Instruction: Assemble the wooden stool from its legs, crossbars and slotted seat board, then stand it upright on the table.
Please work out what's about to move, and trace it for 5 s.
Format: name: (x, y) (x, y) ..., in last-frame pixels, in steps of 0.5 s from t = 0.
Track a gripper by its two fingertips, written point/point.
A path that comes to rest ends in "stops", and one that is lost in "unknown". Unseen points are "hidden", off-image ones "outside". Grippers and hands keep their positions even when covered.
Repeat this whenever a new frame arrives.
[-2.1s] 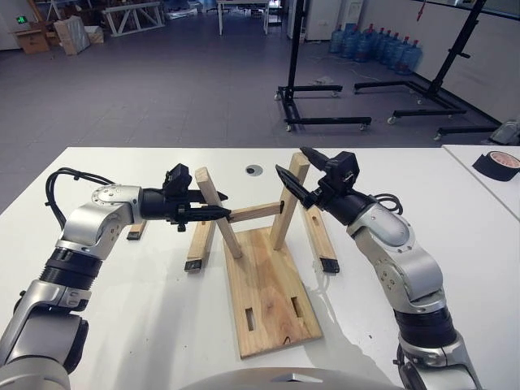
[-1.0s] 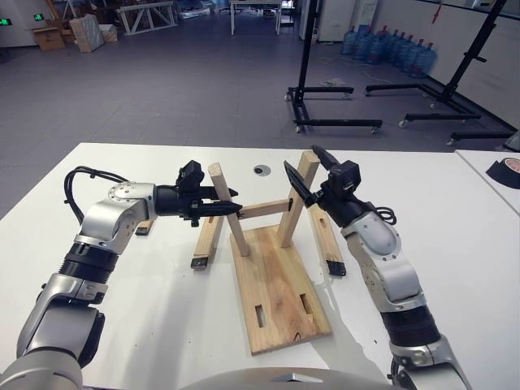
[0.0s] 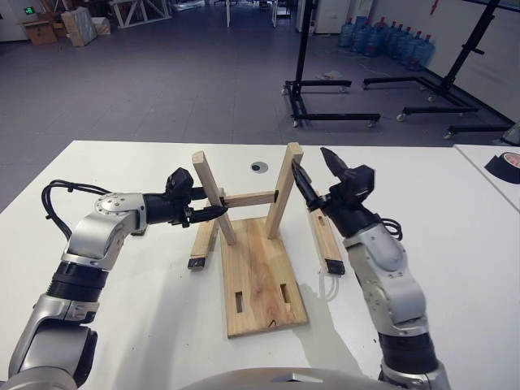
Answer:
slotted wooden seat board: (260, 277) (255, 269) (250, 262) (258, 256) (258, 256) (255, 250) stops
wooden stool leg: (214, 198) (217, 191) (219, 184) (220, 181) (220, 181) (221, 176) stops
wooden stool leg: (284, 190) (284, 187) (285, 184) (284, 177) (284, 177) (284, 174) stops
short wooden crossbar: (249, 199) (251, 194) (252, 188) (252, 184) (252, 184) (252, 180) stops
short wooden crossbar: (145, 214) (145, 214) (145, 214) (145, 214) (145, 214) (145, 214) (145, 214) (143, 214) (139, 213) (134, 206) (191, 194)
left gripper: (228, 209)/(219, 192) (225, 201)/(214, 184) (222, 193)/(209, 176) (183, 199)/(165, 190) (241, 223)/(232, 210) (193, 199)/(176, 191) (156, 208)/(134, 206) (148, 222)/(123, 222) (150, 220)/(126, 220) (141, 213)/(125, 214) (193, 204)/(180, 198)
right gripper: (292, 160)/(321, 147) (276, 197)/(297, 182) (261, 234)/(274, 216) (251, 248)/(262, 227) (255, 256)/(264, 235) (260, 245)/(272, 227) (259, 234)/(274, 222) (254, 232)/(271, 221) (255, 232)/(271, 221) (263, 227)/(279, 216) (274, 190)/(287, 185)

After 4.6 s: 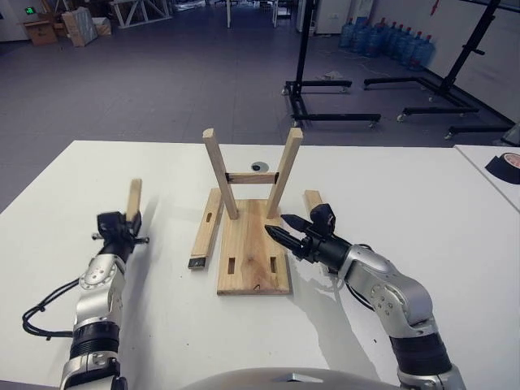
short wooden crossbar: (133, 205) (206, 191) (269, 182) (293, 190) (316, 198) (332, 204) (336, 205) (333, 204) (331, 204) stops
left gripper: (140, 211)/(124, 213) (207, 202)/(194, 195) (258, 194)/(247, 180) (245, 192)/(231, 177) (233, 189)/(216, 174) (223, 186)/(204, 172) (217, 183)/(197, 172) stops
right gripper: (264, 226)/(280, 215) (277, 181)/(288, 177) (290, 149)/(298, 149) (306, 164)/(315, 165) (323, 180)/(331, 181) (334, 190)/(343, 191) (337, 191)/(348, 192) (332, 191)/(345, 192) (326, 191)/(340, 191) (322, 191)/(336, 190) (322, 191)/(336, 190)

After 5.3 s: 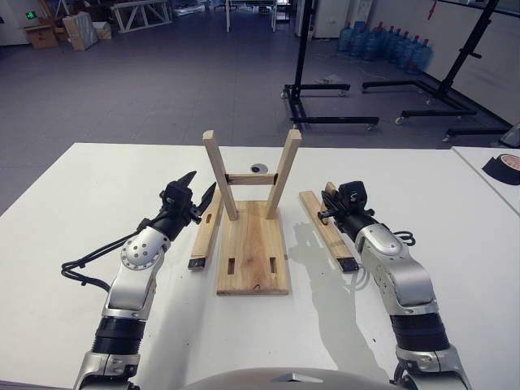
short wooden crossbar: (328, 203) (328, 202) (328, 202) (331, 204) (331, 203) (329, 203) (328, 203) (359, 156) (363, 129) (314, 149) (295, 163)
wooden stool leg: (328, 232) (328, 232) (328, 232) (329, 232) (330, 232) (329, 231) (328, 231) (340, 184) (326, 159) (269, 186) (246, 201)
left gripper: (217, 182)/(197, 171) (216, 181)/(197, 170) (214, 180)/(194, 169) (217, 180)/(197, 169) (216, 181)/(197, 171) (212, 186)/(192, 177) (215, 189)/(194, 179) (221, 180)/(202, 171) (227, 173)/(213, 164) (232, 170)/(229, 162) (234, 170)/(235, 164)
right gripper: (322, 191)/(336, 190) (321, 202)/(343, 199) (325, 148)/(355, 144) (319, 150)/(347, 146) (333, 133)/(363, 129) (339, 206)/(363, 202) (324, 237)/(347, 232) (334, 198)/(356, 196) (328, 182)/(346, 178) (287, 220)/(299, 206) (271, 240)/(280, 222)

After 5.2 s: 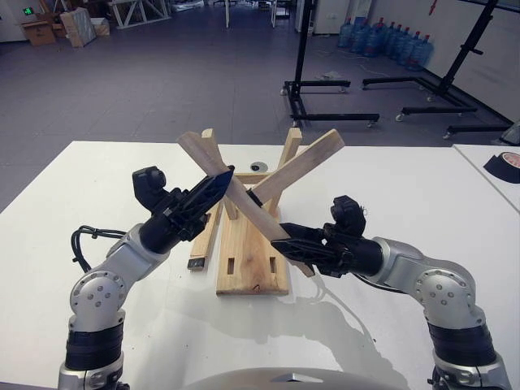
wooden stool leg: (283, 173) (283, 173) (283, 173) (283, 173) (283, 173) (283, 173) (282, 174) (284, 175) (284, 170) (279, 164) (278, 164)
short wooden crossbar: (296, 167) (285, 167) (258, 164) (249, 177) (254, 200) (258, 221) (263, 233) (266, 240) (262, 234) (261, 228) (256, 229)
wooden stool leg: (246, 204) (239, 200) (212, 190) (204, 195) (209, 209) (215, 222) (219, 229) (220, 233) (220, 232) (218, 228) (212, 227)
left gripper: (233, 171)/(234, 166) (230, 175)/(227, 167) (207, 171)/(202, 162) (203, 180)/(199, 168) (213, 199)/(210, 184) (222, 217)/(221, 198) (227, 230)/(227, 208) (229, 238)/(229, 214) (226, 236)/(226, 214) (220, 266)/(217, 247) (208, 214)/(200, 195)
right gripper: (271, 243)/(279, 224) (271, 236)/(275, 219) (294, 216)/(300, 200) (293, 226)/(301, 206) (277, 257)/(286, 228) (264, 281)/(274, 246) (264, 282)/(273, 247) (265, 281)/(275, 248) (265, 279)/(277, 246) (264, 275)/(274, 243) (264, 270)/(278, 237)

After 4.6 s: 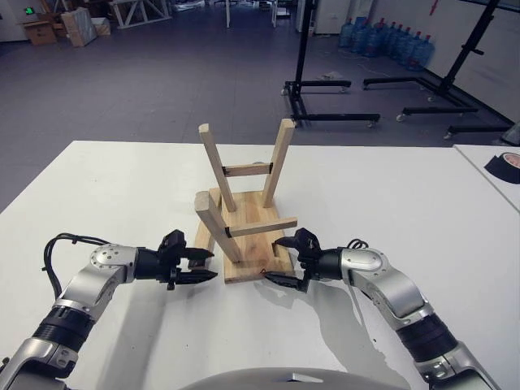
wooden stool leg: (218, 227) (211, 227) stops
wooden stool leg: (206, 228) (206, 228) (207, 228) (208, 229) (207, 229) (207, 229) (207, 229) (190, 224) (174, 210) (204, 180) (203, 122)
left gripper: (219, 274)/(214, 255) (205, 199)/(196, 180) (205, 142)/(192, 122) (234, 138)/(221, 121) (189, 103)/(173, 99) (205, 212)/(183, 198) (209, 234)/(189, 223) (200, 226)/(179, 219) (184, 212)/(166, 211) (208, 195)/(191, 187) (204, 169)/(184, 156)
right gripper: (263, 275)/(274, 242) (265, 268)/(279, 235) (263, 268)/(280, 234) (253, 287)/(264, 251) (251, 283)/(264, 249) (252, 281)/(266, 247) (252, 280)/(266, 247) (251, 280)/(265, 247) (258, 275)/(273, 245) (283, 203)/(303, 185) (297, 170)/(308, 156)

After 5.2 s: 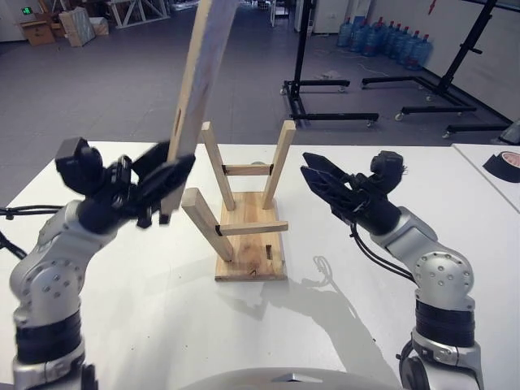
slotted wooden seat board: (250, 237) (250, 237) (250, 237) (250, 237) (250, 237) (250, 237) (249, 235) (242, 233) (237, 230) stops
wooden stool leg: (219, 167) (219, 167) (219, 167) (219, 167) (219, 167) (218, 166) (217, 165) (214, 162) (211, 160) stops
wooden stool leg: (279, 166) (279, 166) (279, 166) (279, 166) (279, 166) (279, 165) (277, 164) (273, 163) (269, 161) stops
short wooden crossbar: (249, 171) (249, 171) (249, 171) (249, 171) (249, 171) (248, 170) (247, 169) (243, 167) (240, 165) stops
short wooden crossbar: (253, 228) (253, 228) (253, 228) (253, 228) (253, 228) (253, 228) (252, 226) (241, 223) (232, 219) stops
wooden stool leg: (209, 225) (209, 225) (209, 225) (209, 225) (209, 225) (209, 225) (209, 223) (200, 218) (192, 214) stops
wooden stool leg: (194, 91) (247, 210) (263, 243) (271, 244) (302, 235) (322, 224) (320, 209) (310, 216) (301, 220) (300, 211) (298, 208)
left gripper: (195, 156)/(172, 141) (243, 239)/(228, 222) (257, 265)/(244, 244) (257, 266)/(247, 244) (247, 251)/(247, 233) (221, 226)/(227, 209) (208, 196)/(216, 177) (205, 186)/(210, 170) (204, 179)/(205, 166) (195, 171)/(192, 159) (182, 154)/(172, 144)
right gripper: (301, 167)/(303, 154) (290, 214)/(295, 198) (283, 223)/(283, 211) (284, 219)/(278, 211) (310, 215)/(305, 204) (325, 208)/(324, 198) (322, 197)/(322, 185) (313, 212)/(313, 196) (306, 223)/(305, 204) (304, 214)/(305, 197) (303, 213)/(304, 196)

